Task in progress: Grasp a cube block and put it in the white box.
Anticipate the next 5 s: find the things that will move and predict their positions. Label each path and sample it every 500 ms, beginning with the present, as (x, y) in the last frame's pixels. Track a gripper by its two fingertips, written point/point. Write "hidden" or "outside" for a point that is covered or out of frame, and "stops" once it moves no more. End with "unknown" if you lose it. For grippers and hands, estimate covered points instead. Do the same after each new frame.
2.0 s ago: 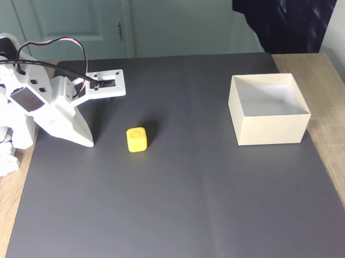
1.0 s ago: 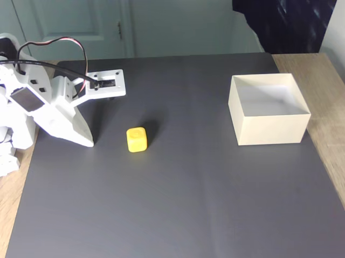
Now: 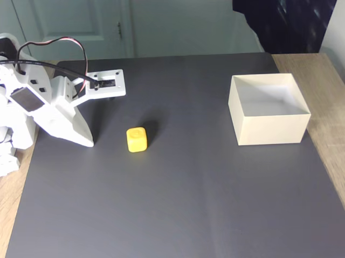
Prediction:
gripper: (96, 148)/(96, 148) (96, 148)/(96, 148) (96, 150)/(96, 150) (95, 153)/(95, 153) (100, 144)/(101, 143) (116, 118)/(116, 118) (133, 120)/(133, 120) (150, 131)/(165, 120) (147, 145)/(173, 131) (149, 156)/(177, 142) (153, 151)/(182, 135)

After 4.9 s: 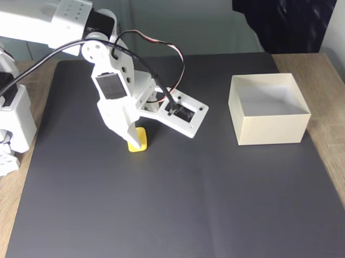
yellow cube: (137, 140) (136, 139) (136, 140) (136, 140) (133, 144) (130, 146) (165, 91) (206, 54) (251, 31) (261, 49) (256, 78)
gripper: (153, 153)/(181, 138) (149, 151)/(182, 134) (145, 156)/(178, 142) (141, 158)/(171, 146) (133, 161)/(146, 156) (133, 160)/(145, 156) (170, 106)/(181, 98) (218, 38)/(225, 26) (266, 33)/(272, 20) (282, 66)/(289, 54) (294, 84)/(302, 73)

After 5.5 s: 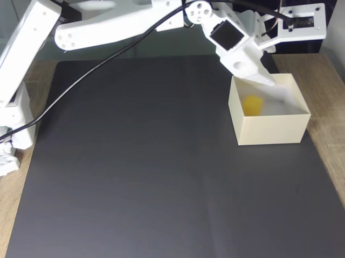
gripper: (294, 85)/(311, 58) (275, 93)/(276, 91) (239, 61)/(239, 61) (170, 79)/(171, 79) (136, 101)/(136, 101) (121, 111)/(121, 111) (116, 133)/(116, 133) (97, 151)/(97, 150) (95, 154)/(95, 154) stops

